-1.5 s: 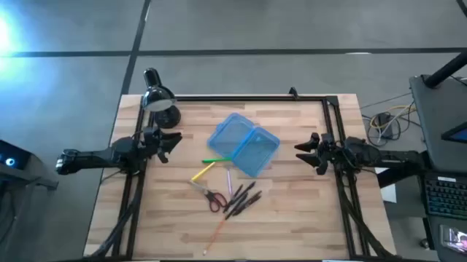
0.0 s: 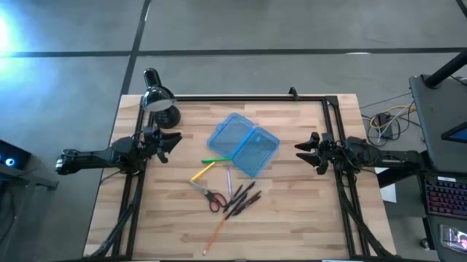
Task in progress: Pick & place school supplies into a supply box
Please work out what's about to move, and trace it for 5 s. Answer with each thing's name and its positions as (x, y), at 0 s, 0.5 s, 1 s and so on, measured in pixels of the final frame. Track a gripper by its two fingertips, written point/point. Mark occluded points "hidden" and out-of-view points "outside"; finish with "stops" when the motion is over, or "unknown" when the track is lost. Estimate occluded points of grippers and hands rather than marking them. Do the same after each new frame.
robot's left gripper: (183, 136)/(184, 139) (183, 136)/(184, 139) (181, 132)/(181, 133) (179, 128)/(178, 128) (175, 123)/(173, 121) (190, 126)/(190, 125) (213, 139)/(215, 140) (210, 170)/(211, 174) (218, 187)/(215, 192) (220, 200)/(218, 205) (220, 201)/(215, 209)
robot's right gripper: (297, 153)/(295, 147) (299, 142)/(296, 142) (293, 141)/(293, 141) (292, 142)/(291, 143) (288, 148)/(288, 147) (286, 150)/(287, 149) (285, 151)/(287, 149) (285, 150)/(287, 149) (285, 158)/(288, 156) stops

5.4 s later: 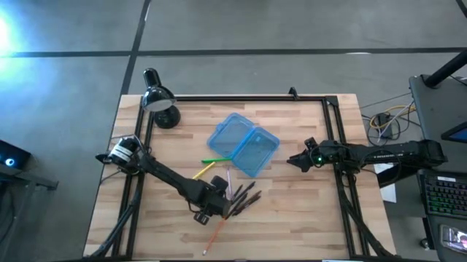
yellow marker: (203, 172) (203, 172) (196, 175) (189, 180) stops
robot's left gripper: (219, 199)/(215, 207) (218, 200)/(215, 206) (218, 200)/(216, 203) (222, 187)/(223, 190) (254, 132)/(257, 133) (262, 135)/(264, 136) (261, 140)/(264, 144) (250, 139)/(252, 147) (220, 150)/(223, 157) (213, 157)/(215, 164) (213, 158)/(215, 165)

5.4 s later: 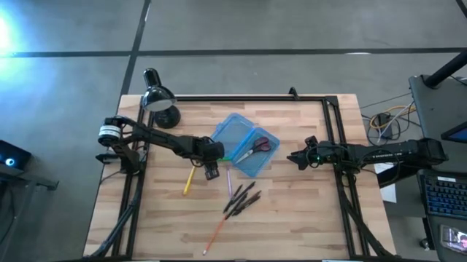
green marker: (217, 160) (217, 163) (228, 163) (268, 154) stops
robot's left gripper: (213, 158)/(215, 164) (212, 162)/(212, 163) (227, 157)/(228, 158) (250, 154)/(251, 154) (223, 144)/(223, 144) (189, 169)/(196, 172) (189, 173)/(195, 177) (190, 176)/(195, 181) (194, 170)/(199, 175) stops
robot's right gripper: (287, 157)/(290, 154) (287, 157)/(290, 154) (287, 157)/(290, 154) (287, 156)/(290, 153) (287, 158)/(290, 155) (287, 159)/(290, 155) (288, 169)/(289, 165) (278, 175)/(279, 167) (263, 202)/(261, 192) (253, 213)/(250, 204) (253, 212)/(251, 205)

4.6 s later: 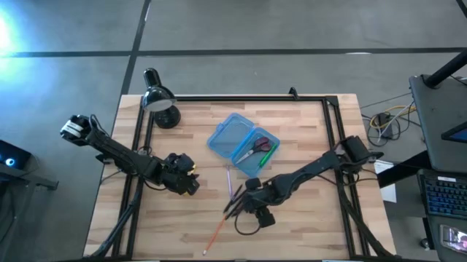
black pen: (247, 202) (247, 202) (247, 202) (247, 202) (250, 199) (260, 177) (255, 155) (255, 158) stops
dark red pen: (247, 205) (247, 205) (249, 208) (249, 208) (249, 203) (252, 195) stops
robot's left gripper: (194, 170)/(198, 175) (194, 169)/(198, 175) (194, 169)/(198, 175) (194, 169)/(198, 175) (194, 169)/(198, 174) (197, 166)/(201, 171) (199, 166)/(204, 170) (187, 170)/(193, 172) (183, 176)/(189, 179) (186, 178)/(193, 181) (187, 178)/(191, 180)
robot's right gripper: (252, 213)/(249, 205) (253, 211)/(250, 205) (253, 210)/(251, 204) (253, 208)/(252, 204) (257, 200)/(257, 199) (266, 158)/(266, 158) (262, 153)/(261, 151) (260, 152)/(258, 142) (264, 147)/(268, 134) (264, 148)/(269, 137) (264, 142)/(270, 134)

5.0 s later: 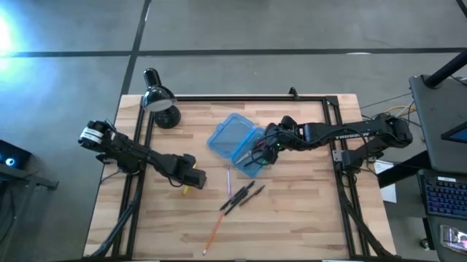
yellow marker: (189, 180) (189, 179) (203, 170) (217, 162) (249, 150) stops
robot's left gripper: (187, 178)/(191, 180) (189, 179)/(190, 179) (198, 179)/(198, 179) (220, 163)/(220, 163) (251, 149)/(251, 149) (257, 151)/(257, 151) (252, 148)/(256, 151) (240, 146)/(245, 150) (226, 169)/(231, 173) (224, 186)/(229, 188) (221, 197)/(226, 200)
robot's right gripper: (264, 142)/(270, 134) (266, 138)/(271, 129) (278, 139)/(282, 129) (280, 139)/(286, 130) (292, 139)/(297, 131) (294, 139)/(299, 131) (294, 140)/(299, 132) (294, 138)/(299, 131) (294, 139)/(299, 131) (294, 140)/(299, 132) (293, 145)/(297, 137)

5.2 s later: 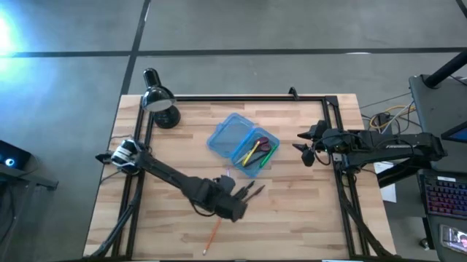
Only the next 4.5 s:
dark red pen: (252, 196) (252, 196) (252, 196) (252, 196) (252, 196) (252, 196) (252, 196) (252, 193) (255, 176) (258, 160)
robot's left gripper: (229, 200)/(235, 203) (216, 201)/(221, 204) (211, 206)/(216, 209) (213, 199)/(218, 202) (214, 199)/(218, 203) (214, 198)/(218, 202) (214, 197)/(219, 201) (215, 196)/(219, 200) (215, 194)/(220, 198) (218, 191)/(223, 194)
robot's right gripper: (293, 144)/(297, 137) (293, 144)/(297, 137) (290, 157)/(293, 149) (284, 180)/(282, 171) (270, 196)/(266, 186) (261, 199)/(257, 191) (258, 198)/(255, 190) (257, 193)/(257, 191) (264, 187)/(264, 186) (263, 156)/(263, 156)

